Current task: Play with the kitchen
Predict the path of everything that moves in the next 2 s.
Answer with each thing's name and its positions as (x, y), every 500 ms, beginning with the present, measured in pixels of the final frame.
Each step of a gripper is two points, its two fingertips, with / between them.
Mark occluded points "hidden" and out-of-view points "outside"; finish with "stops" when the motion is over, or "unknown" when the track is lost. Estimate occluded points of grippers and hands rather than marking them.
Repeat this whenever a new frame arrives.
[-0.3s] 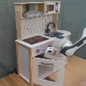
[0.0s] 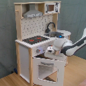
gripper: (49, 61)/(56, 62) (49, 59)/(57, 60) (50, 56)/(58, 57) (52, 54)/(59, 55) (53, 52)/(61, 54)

